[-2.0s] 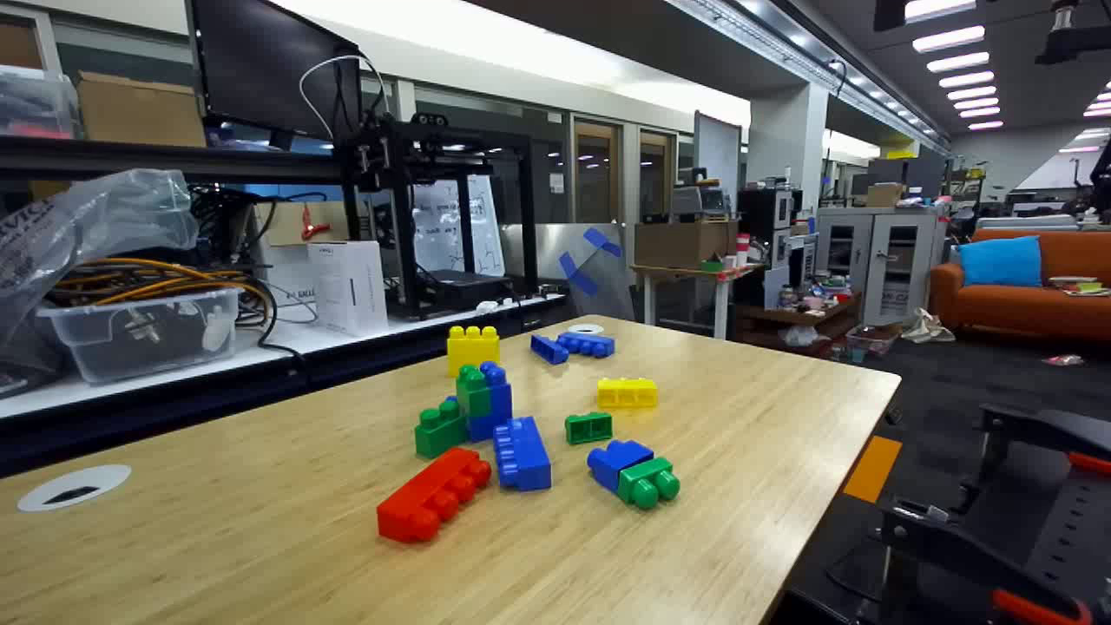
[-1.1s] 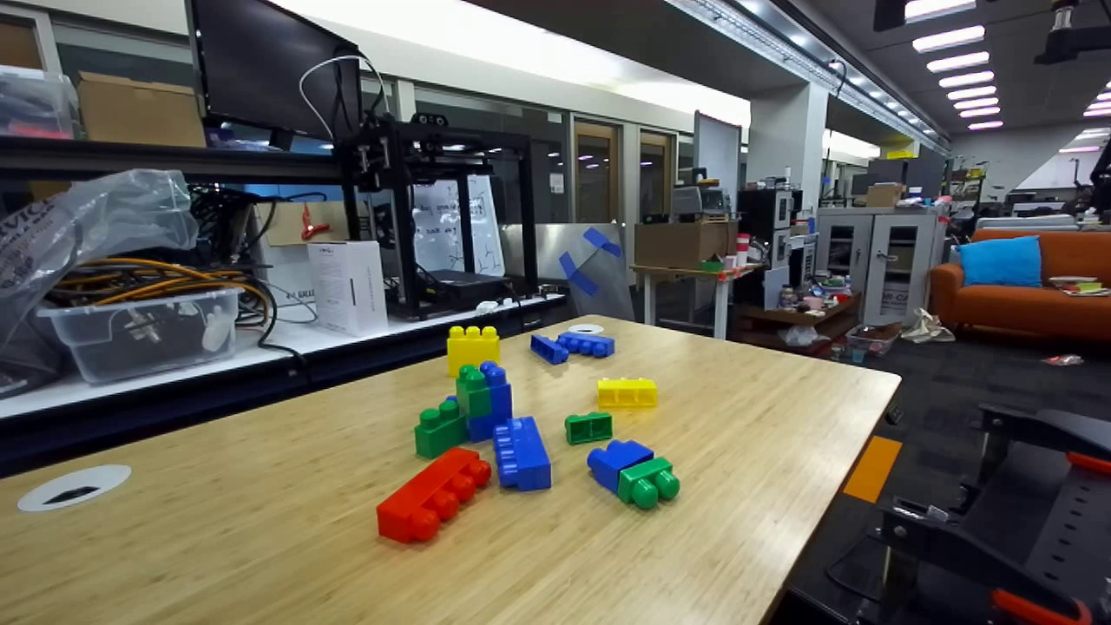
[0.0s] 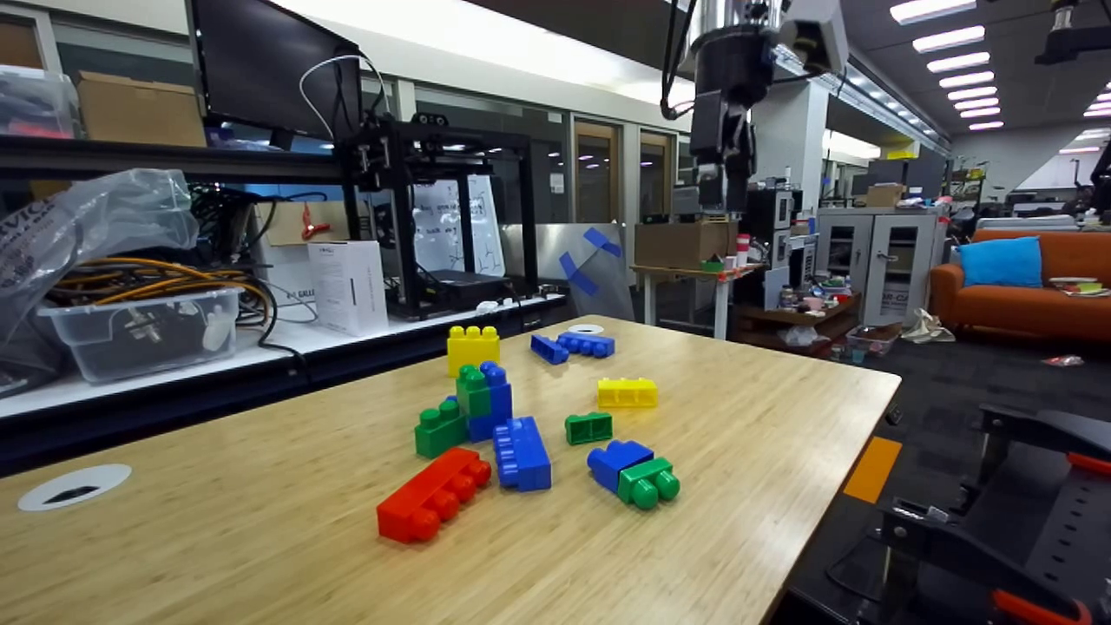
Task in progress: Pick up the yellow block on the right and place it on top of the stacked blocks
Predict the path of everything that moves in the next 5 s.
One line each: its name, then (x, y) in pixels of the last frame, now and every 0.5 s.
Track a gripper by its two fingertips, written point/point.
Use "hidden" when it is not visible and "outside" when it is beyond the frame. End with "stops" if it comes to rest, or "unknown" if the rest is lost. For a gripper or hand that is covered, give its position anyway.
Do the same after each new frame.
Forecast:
gripper: (732, 210)/(710, 205) (700, 247)/(682, 247) (700, 251)/(682, 252) (695, 297)/(677, 300) (674, 322)/(667, 329) (672, 323)/(667, 333) (672, 323)/(667, 332) (661, 333)/(657, 344) (654, 360)/(657, 377) stops

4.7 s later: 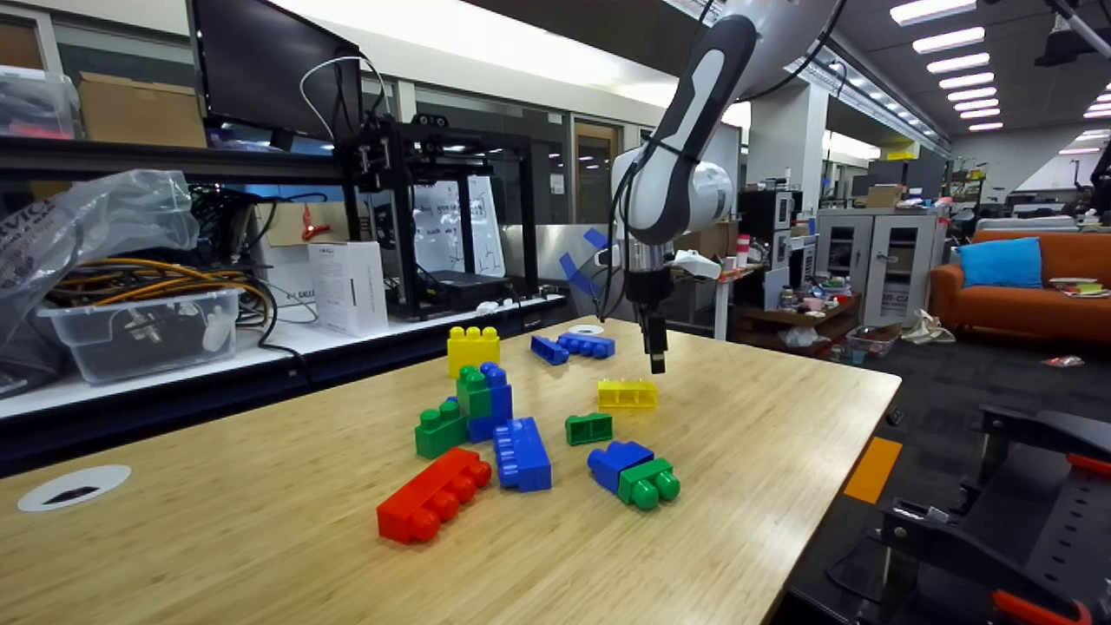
long yellow block: (627, 394) (627, 394) (627, 394) (627, 394) (627, 394) (627, 394) (626, 394) (616, 378) (600, 352) (585, 326) (566, 311)
gripper: (650, 353)/(659, 371) (646, 356)/(656, 369) (646, 366)/(656, 377) (639, 374)/(649, 386) (636, 376)/(645, 392) (642, 375)/(650, 393) (646, 382)/(651, 395) (649, 382)/(650, 394) (654, 381)/(651, 392) (619, 325)/(613, 335) (601, 303)/(597, 318)

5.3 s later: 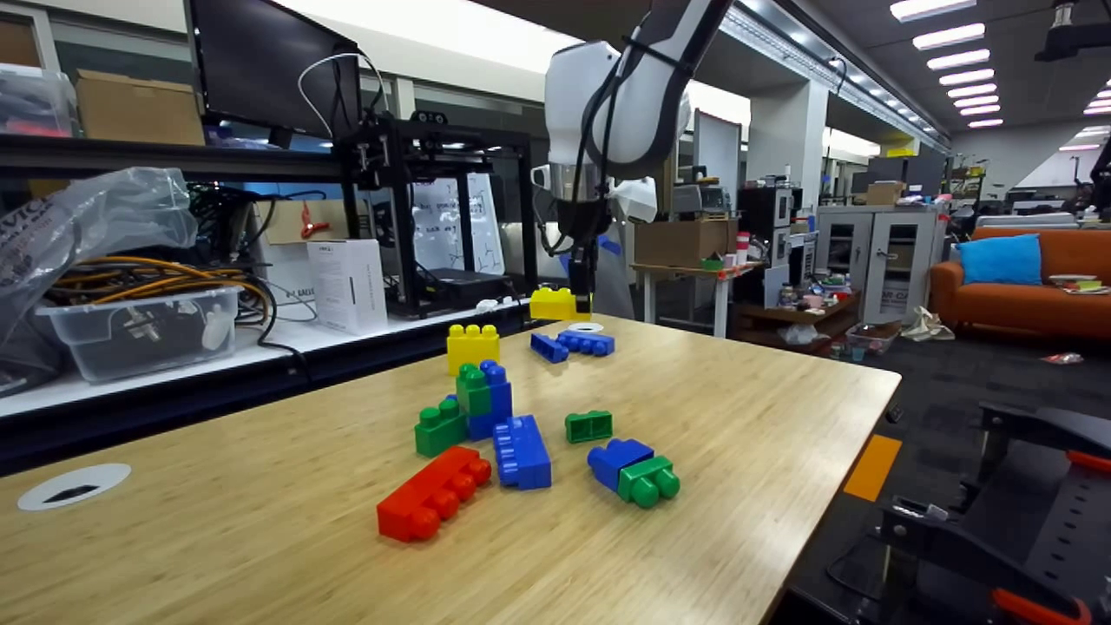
long yellow block: (555, 306) (544, 300) (533, 295) (534, 298) (534, 300) (524, 297) (493, 281) (461, 265) (449, 265) (466, 290) (477, 306)
gripper: (588, 294)/(584, 312) (567, 278)/(567, 300) (556, 279)/(559, 303) (558, 285)/(562, 311) (558, 285)/(562, 311) (558, 285)/(562, 311) (530, 264)/(535, 290) (463, 228)/(472, 260) (470, 241)/(482, 275) (484, 269)/(498, 303) (499, 275)/(510, 311)

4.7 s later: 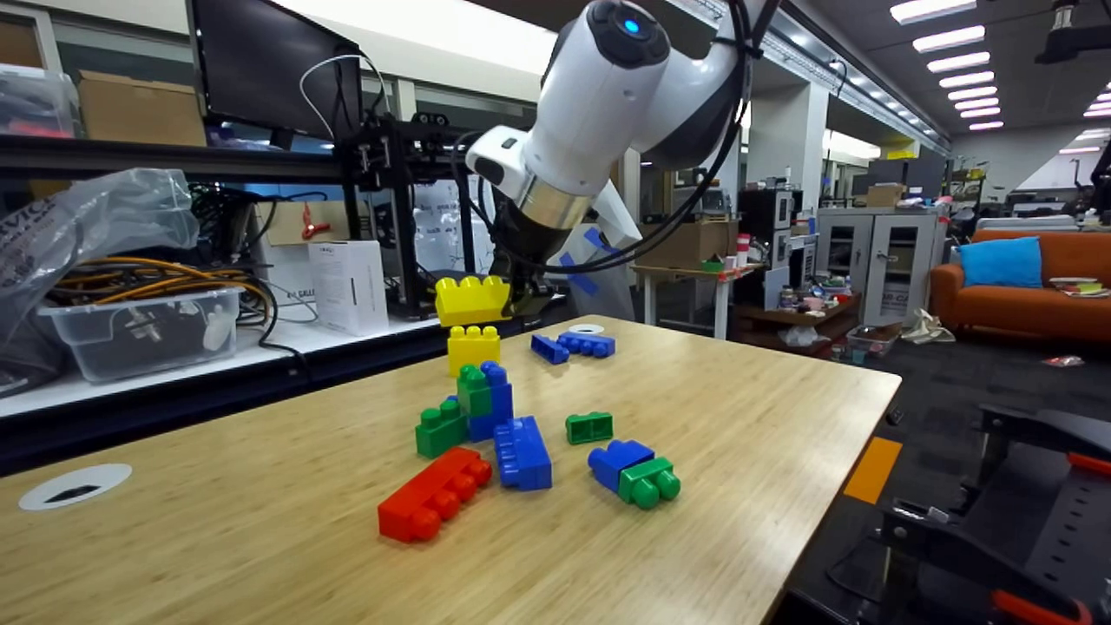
long yellow block: (474, 302) (480, 309) (485, 316) (490, 321) (494, 322) (498, 323) (494, 327) (488, 330) (487, 335) stops
gripper: (494, 279)/(507, 314) (502, 279)/(513, 315) (514, 301)/(526, 338) (509, 300)/(520, 338) (510, 300)/(520, 337) (517, 301)/(528, 338) (513, 306)/(523, 343) (507, 308)/(516, 344) (507, 311)/(517, 348) stops

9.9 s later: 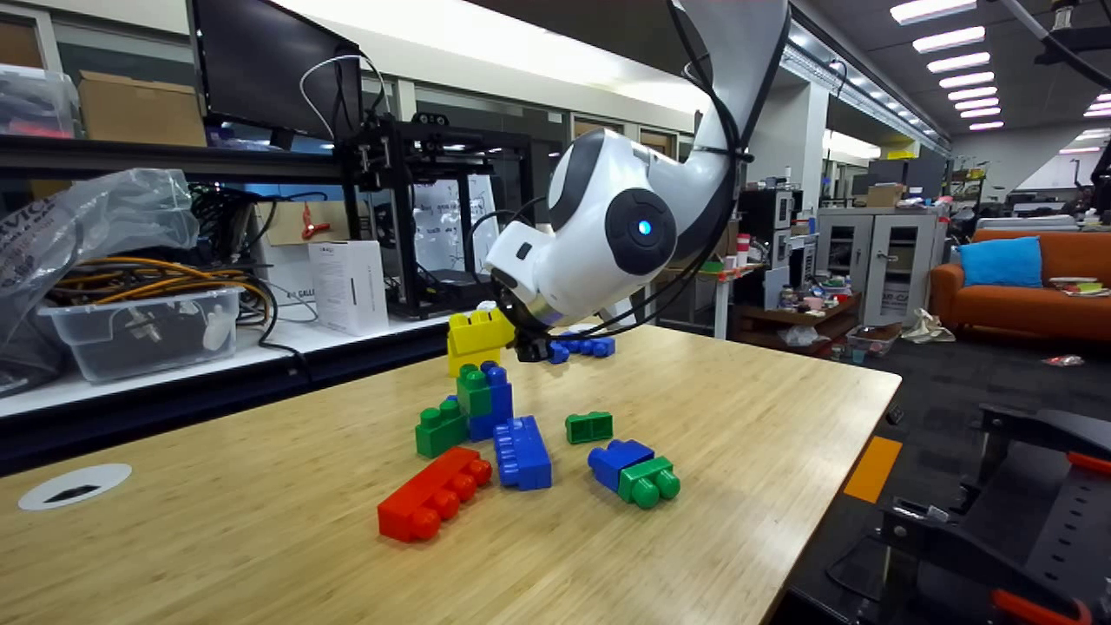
long yellow block: (483, 332) (483, 340) (483, 348) (477, 352) (467, 356) (464, 355) (467, 350) (467, 348) (454, 345) stops
green and blue block stack: (467, 411) (469, 412) (470, 413) (464, 415) (453, 418) stops
gripper: (501, 310)/(511, 347) (506, 313)/(515, 349) (505, 328)/(515, 364) (501, 327)/(510, 363) (483, 334)/(492, 373) (486, 334)/(494, 372) (490, 328)/(497, 366) (491, 328)/(497, 366) (476, 317)/(484, 356) (479, 319)/(488, 357) (485, 322)/(494, 359)

